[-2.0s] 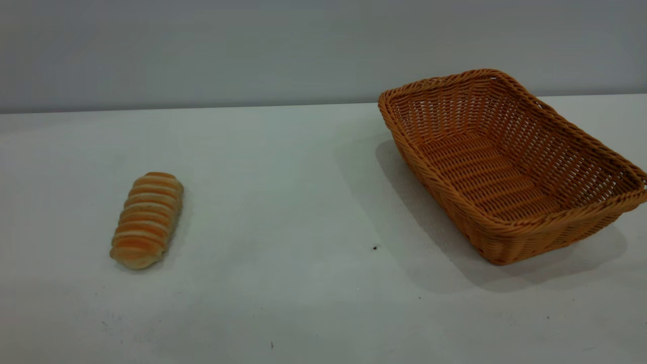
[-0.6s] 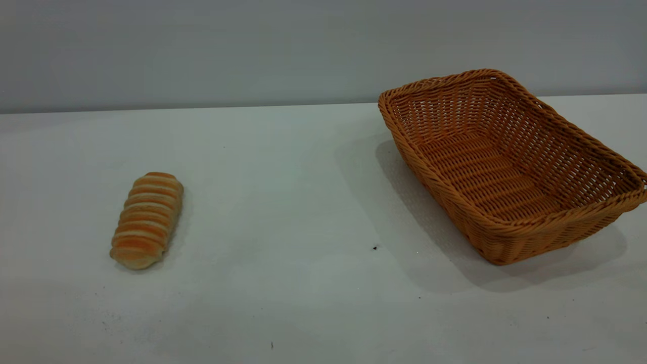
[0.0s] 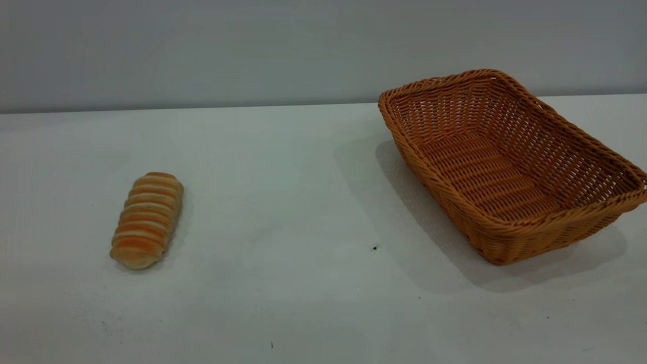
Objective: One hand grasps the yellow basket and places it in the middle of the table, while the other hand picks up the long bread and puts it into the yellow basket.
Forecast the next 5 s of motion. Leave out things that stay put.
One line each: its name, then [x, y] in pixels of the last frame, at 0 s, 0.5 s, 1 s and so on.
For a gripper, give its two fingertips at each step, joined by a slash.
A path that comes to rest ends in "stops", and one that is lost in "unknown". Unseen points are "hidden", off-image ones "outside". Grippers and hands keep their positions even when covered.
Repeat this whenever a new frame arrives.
yellow-brown wicker basket: [511, 168] [511, 168] [508, 167] [505, 165] [501, 163] [455, 174] [388, 189] [321, 205] [311, 212] stops
robot's right gripper: outside outside [639, 69]/outside [584, 170]/[626, 200] [554, 193]/[589, 223] [541, 201]/[548, 207] [468, 166]/[474, 170] [424, 200]/[431, 202] [430, 168]/[468, 181] [580, 101]/[629, 104] [624, 93]/outside

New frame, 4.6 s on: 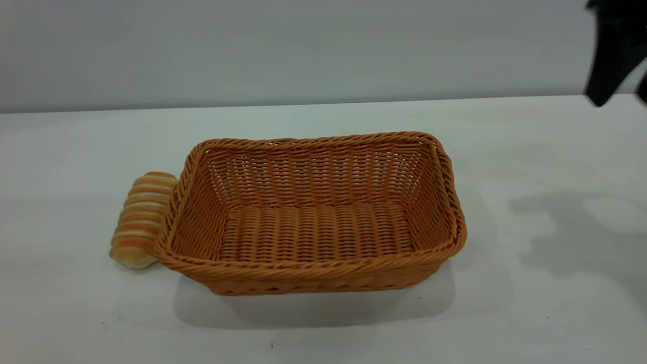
long striped bread: [148, 219] [148, 219] [148, 219] [143, 223] [117, 196] [152, 140] [248, 139] [277, 186] [306, 232] stops
robot's left gripper: outside outside/[11, 201] [121, 212]/[157, 207] [137, 247]/[167, 244] [97, 247]/[102, 246] [100, 128]/[104, 128] [242, 157]/[257, 161] [121, 90]/[165, 95] outside outside outside
robot's right gripper: [593, 100]/[643, 101] [624, 96]/outside [626, 107]/outside [631, 107]/outside [634, 108]/outside [634, 107]/outside [634, 107]/outside outside outside outside outside

